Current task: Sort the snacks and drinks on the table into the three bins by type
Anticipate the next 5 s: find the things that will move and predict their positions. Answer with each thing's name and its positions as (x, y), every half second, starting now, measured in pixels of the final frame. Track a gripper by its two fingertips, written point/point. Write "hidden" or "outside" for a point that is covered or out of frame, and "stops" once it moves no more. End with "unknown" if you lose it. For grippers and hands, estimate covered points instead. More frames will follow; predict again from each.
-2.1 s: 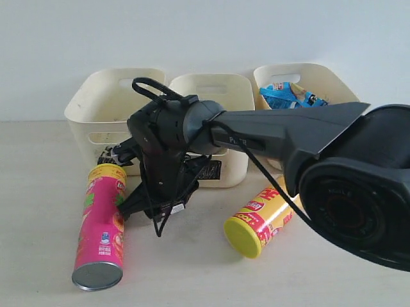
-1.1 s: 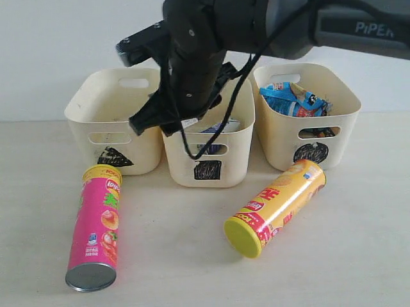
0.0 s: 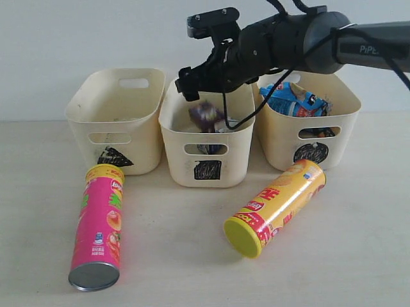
dark purple drink carton: (206, 118) (194, 124) (190, 123) stops
robot's right gripper: (185, 90)/(228, 79) (197, 109)/(235, 98) (237, 103)/(239, 102) (308, 105)/(309, 104) (400, 137)/(402, 137) outside outside outside outside outside outside

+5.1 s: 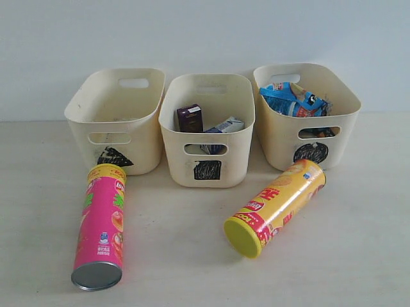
robot's left gripper: outside outside outside outside outside outside outside (22, 157)/(25, 158) (66, 187)/(102, 191) (74, 187)/(126, 187) (80, 189)/(131, 188)

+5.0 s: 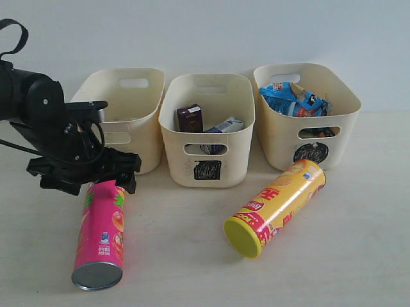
pink chip can: (102, 225) (102, 225) (95, 225) (87, 193) (90, 112) (89, 52) (98, 58) (110, 81) (128, 124) stops
robot's left gripper: (80, 189)/(131, 188) (81, 208)/(133, 208) (88, 221)/(123, 222) (87, 206)/(122, 213) (99, 111)/(135, 118) (88, 38)/(123, 40) (93, 46)/(123, 48) (100, 69)/(131, 72) (93, 64)/(137, 68) (107, 55)/(109, 56) (101, 75)/(103, 76)

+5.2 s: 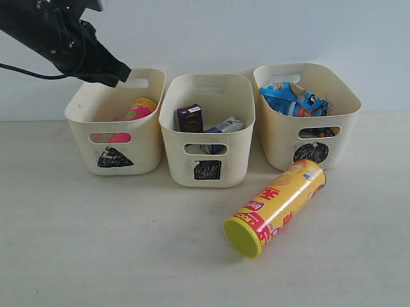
yellow chip can: (275, 207) (275, 207) (275, 207) (275, 207) (275, 207) (275, 207) (275, 207) (280, 185) (248, 155) (188, 111) (115, 57)
robot's left gripper: (116, 82)/(118, 83) (171, 114)/(173, 115) (255, 150)/(257, 153) (260, 172)/(300, 221) (266, 185)/(305, 229) (267, 189)/(303, 231) (262, 199)/(286, 227) (265, 180)/(289, 209) (251, 153)/(280, 185) (164, 87)/(199, 113) (96, 51)/(136, 64)

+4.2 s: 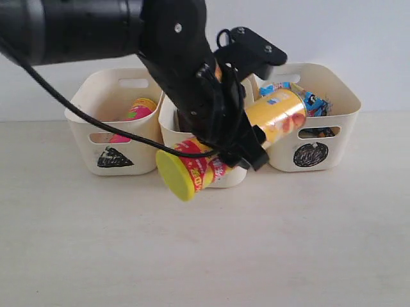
yellow chip can: (232, 143) (159, 89) (101, 45) (106, 52) (111, 79) (113, 105) (114, 115) stops
robot's left gripper: (221, 134)/(252, 166) (130, 73)/(167, 94) (85, 43)/(125, 52) (91, 47)/(124, 52) (96, 68)/(127, 74) (93, 71)/(128, 77) (85, 61)/(88, 61) (56, 66)/(59, 67) (15, 87)/(19, 88) outside outside

